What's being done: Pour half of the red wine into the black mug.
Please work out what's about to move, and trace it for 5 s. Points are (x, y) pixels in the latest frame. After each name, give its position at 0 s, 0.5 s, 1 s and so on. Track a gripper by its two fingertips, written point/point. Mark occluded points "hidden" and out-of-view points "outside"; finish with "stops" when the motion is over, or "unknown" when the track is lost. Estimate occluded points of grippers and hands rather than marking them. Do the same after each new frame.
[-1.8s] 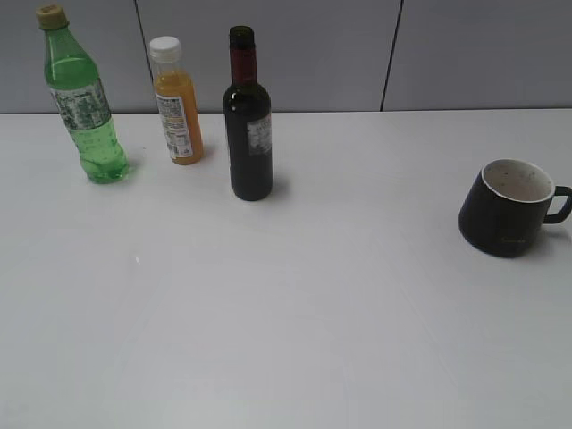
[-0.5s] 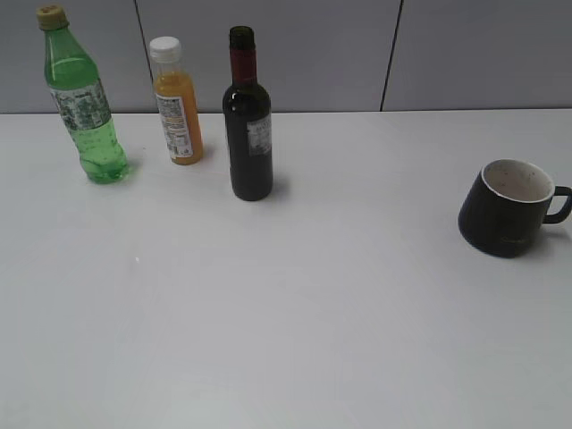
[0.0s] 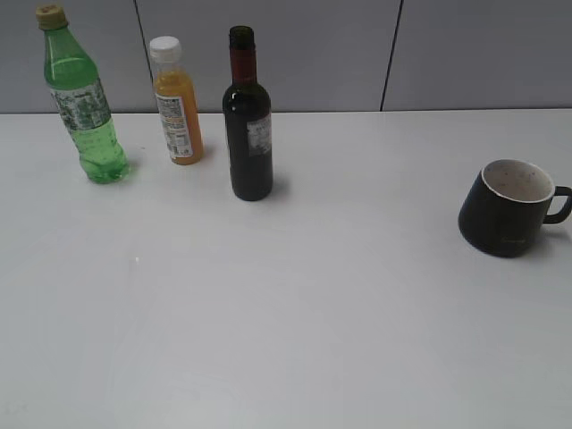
robot's right gripper: outside outside outside (537, 118)/outside (525, 164)/outside (529, 232)/outside outside outside outside (553, 206)/outside (545, 201)/outside

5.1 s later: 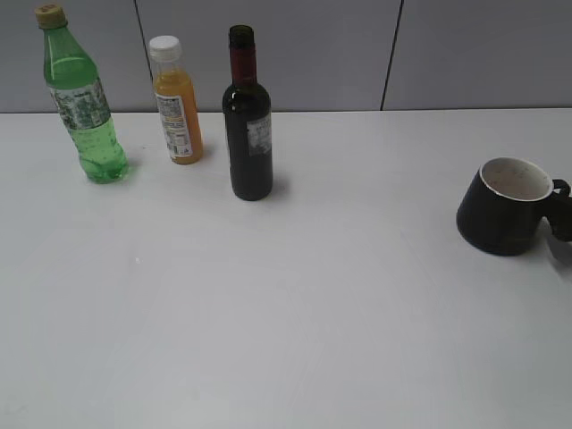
black mug: (506, 206) (500, 204) (496, 198) (484, 202) (434, 209) (340, 242) (289, 260) (278, 270) stops
robot's right gripper: (542, 197)/outside (522, 181)/(559, 173) (530, 174)/(532, 173) (517, 176)/(519, 175) (442, 167)/(444, 165) (341, 189)/(342, 187) (286, 206)/(287, 204) (279, 218)/(280, 216) (294, 218)/(298, 211) (349, 226)/(356, 210) (443, 189)/(454, 175)

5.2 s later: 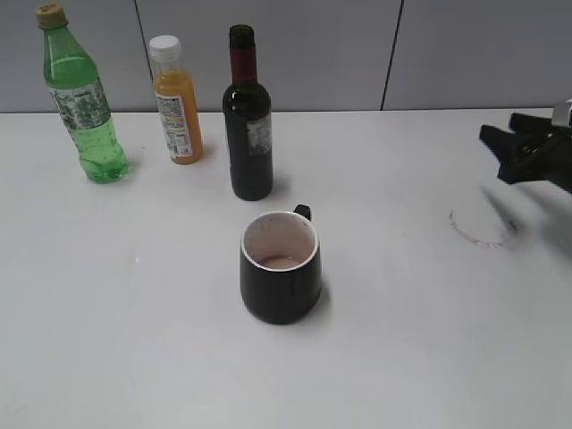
robot's right gripper: (487, 134)/(512, 125) (570, 70)/outside outside outside outside outside outside outside stops

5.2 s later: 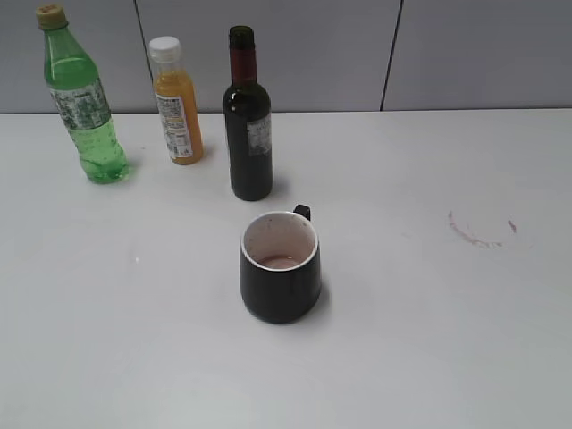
robot's left gripper: outside outside outside outside outside outside/(37, 35) (119, 72)/(169, 96) (159, 103)/(205, 130) (193, 111)/(234, 135) (223, 118)/(262, 140) (244, 114)/(280, 134)

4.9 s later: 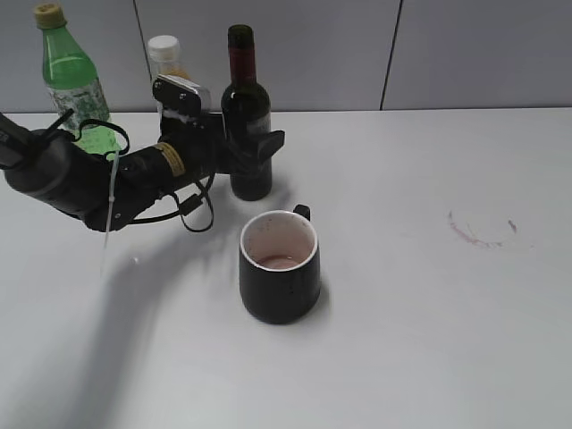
red wine bottle: (248, 122) (248, 122) (246, 121) (238, 119) (188, 110) (118, 116) (87, 138) (111, 164) (129, 188) (140, 198) (144, 202)
robot's left gripper: (243, 116)/(280, 136) (248, 117)/(281, 134) (251, 120)/(280, 135) (244, 114)/(274, 129) (200, 93)/(236, 111) (112, 106)/(158, 124) (71, 131)/(124, 153) (94, 160)/(147, 192) (98, 178)/(142, 216) (119, 164)/(149, 209) (134, 166)/(153, 212)

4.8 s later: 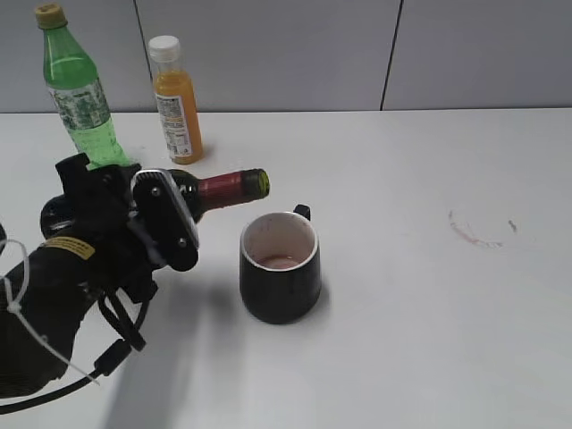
red wine bottle: (146, 204) (142, 200) (137, 197) (132, 197) (129, 195) (127, 194) (126, 192) (126, 191) (131, 188) (135, 185) (139, 182)
robot's left gripper: (132, 173)/(152, 219) (132, 163)/(146, 211) (131, 161)/(137, 209) (126, 159)/(128, 207) (125, 157)/(126, 204) (124, 153)/(123, 200) (123, 153)/(123, 200) (123, 152)/(123, 199) (124, 154)/(123, 201) (130, 161)/(126, 207) (134, 147)/(146, 193)

